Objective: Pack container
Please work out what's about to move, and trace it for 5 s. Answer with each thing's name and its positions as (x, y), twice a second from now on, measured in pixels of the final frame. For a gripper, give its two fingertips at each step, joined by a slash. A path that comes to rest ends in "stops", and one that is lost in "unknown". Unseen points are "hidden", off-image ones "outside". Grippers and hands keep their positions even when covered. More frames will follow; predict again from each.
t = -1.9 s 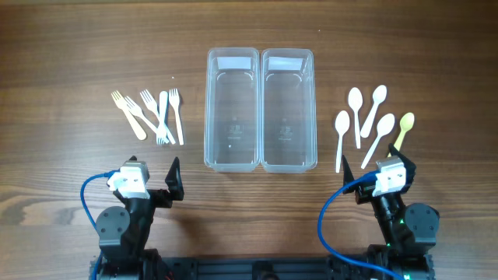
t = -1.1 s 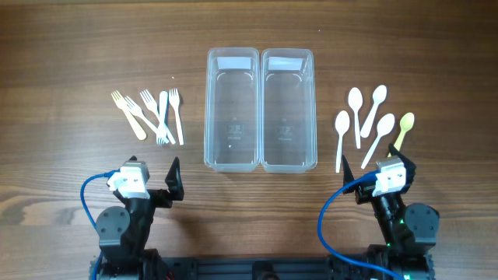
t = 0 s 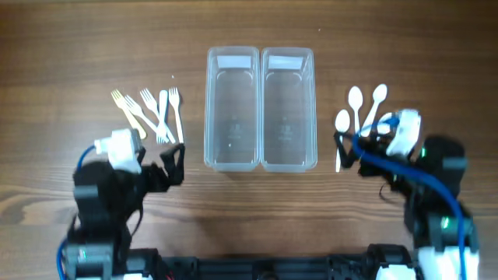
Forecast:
white plastic spoon: (341, 135) (341, 135) (342, 133) (347, 120) (353, 107) (326, 105) (281, 124) stops
yellow plastic spoon: hidden hidden (402, 137) (402, 137) (402, 137) (402, 137) (402, 137) (402, 137) (402, 137) (400, 141) (386, 101)
robot's left gripper: (145, 151)/(181, 148) (137, 144)/(174, 136) (131, 149)/(169, 141) stops
robot's right gripper: (337, 134)/(370, 135) (337, 115)/(371, 122) (335, 134)/(354, 140) (335, 137)/(345, 141) (343, 129)/(344, 129) (309, 108)/(310, 108) (277, 115)/(293, 118) (393, 103)/(416, 117) (395, 126)/(411, 142) (399, 138)/(402, 141) (400, 93)/(402, 95)

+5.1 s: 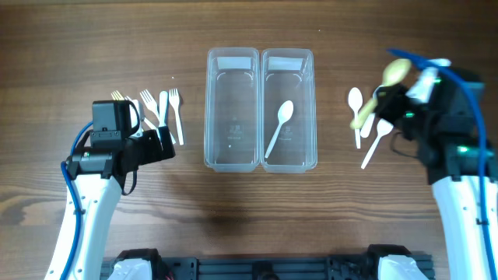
yellow plastic spoon: (383, 90) (291, 115) (288, 121) (286, 126) (286, 126) (286, 126) (286, 126) (286, 127) stops
white plastic spoon: (380, 136) (380, 136) (380, 136) (380, 136) (380, 136) (381, 123) (383, 101) (329, 101) (286, 119) (282, 127) (283, 127)
robot's right gripper: (375, 92)/(377, 94) (286, 116)/(291, 117) (333, 79)/(351, 83) (363, 117)/(378, 125) (376, 133)/(388, 142) (376, 144)/(379, 146) (379, 128)/(380, 129) (314, 105)/(315, 105) (280, 118)/(297, 119) (335, 87)/(361, 91) (346, 116)/(364, 119)

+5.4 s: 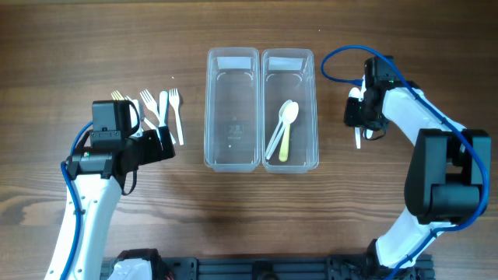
white plastic spoon: (356, 112) (353, 116) (319, 121) (284, 127) stops
wide-handled white spoon: (374, 110) (374, 110) (374, 110) (374, 110) (375, 110) (375, 110) (375, 111) (348, 88) (294, 101) (268, 120) (268, 120)
robot's left gripper: (130, 150)/(169, 141) (130, 149)/(169, 141) (130, 150)/(169, 141) (130, 150)/(169, 141) (130, 149)/(169, 141) (130, 150)/(169, 141) (130, 150)/(169, 141) (130, 150)/(169, 141) (130, 149)/(169, 141) (130, 147)/(169, 138) (151, 147)/(181, 134)
robot's right gripper: (352, 120)/(362, 122) (362, 103)/(363, 104) (298, 99)/(299, 99) (278, 108)/(289, 108) (377, 92)/(398, 98) (368, 106)/(385, 112) (368, 111)/(378, 115) (366, 105)/(368, 106) (276, 108)/(278, 108) (283, 81)/(305, 79) (379, 79)/(405, 90)

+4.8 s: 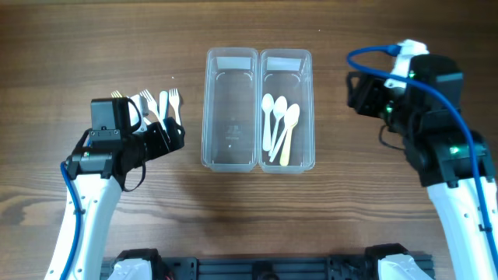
light blue plastic fork: (163, 118) (163, 118) (163, 118) (162, 118) (160, 115) (157, 113) (197, 124) (247, 139) stops
robot's left gripper: (150, 145)/(182, 132) (144, 116)/(176, 107) (152, 113)/(173, 111) (155, 105)/(171, 105) (159, 107)/(171, 109) (161, 114)/(164, 114) (237, 97)/(240, 97) (203, 87)/(236, 84) (166, 104)/(189, 101) (170, 109)/(184, 107) (177, 114)/(178, 114)
robot's right gripper: (350, 77)/(375, 83) (394, 85)/(427, 108) (392, 89)/(423, 110) (392, 90)/(422, 111) (392, 91)/(421, 112) (392, 93)/(421, 113) stops

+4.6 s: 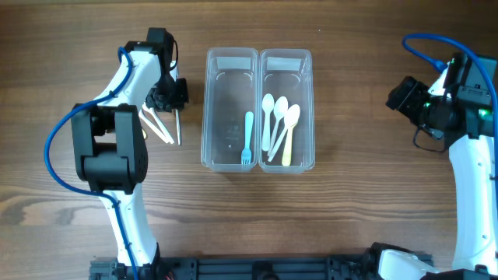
white plastic fork: (177, 114) (175, 117) (231, 91) (231, 102) (232, 112) (232, 117) stops
white plastic fork: (156, 113) (156, 113) (154, 114) (154, 114) (154, 114) (172, 114) (201, 114) (230, 114) (242, 114) stops
robot's left gripper: (173, 110)/(181, 109) (176, 118)/(177, 118) (230, 81)/(230, 81) (188, 85)/(228, 84) (152, 123)/(169, 112) (154, 117)/(166, 111) (161, 120)/(161, 120) (230, 89)/(231, 89) (186, 92)/(213, 89) (131, 122)/(146, 107) (140, 128)/(151, 118)

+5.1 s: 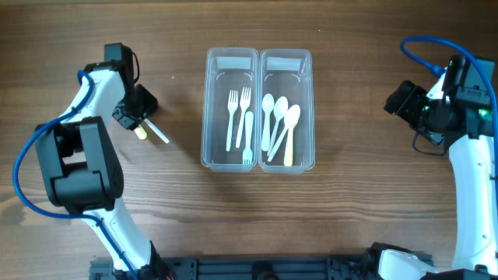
white plastic fork: (143, 117) (150, 111) (186, 109) (234, 121) (232, 128) stops
yellow plastic fork: (128, 115) (127, 116) (127, 117) (127, 117) (127, 117) (127, 117) (127, 118) (164, 94) (227, 108) (224, 118) (223, 119)
robot's left gripper: (140, 125)/(151, 115) (144, 123)/(149, 119) (171, 81)/(171, 81) (226, 104)/(249, 108) (123, 122)/(137, 111) (120, 115)/(132, 105) (128, 120)/(133, 116) (145, 107)/(146, 106) (227, 97)/(236, 98) (174, 76)/(199, 77) (43, 167)/(110, 159)
robot's right gripper: (389, 99)/(419, 120) (389, 100)/(419, 121) (389, 101)/(419, 122) (388, 102)/(418, 123) (388, 103)/(418, 125) (388, 104)/(418, 125) (388, 105)/(417, 126) (388, 106)/(417, 127) (388, 106)/(417, 127) (375, 101)/(396, 111) (403, 135)/(460, 129)

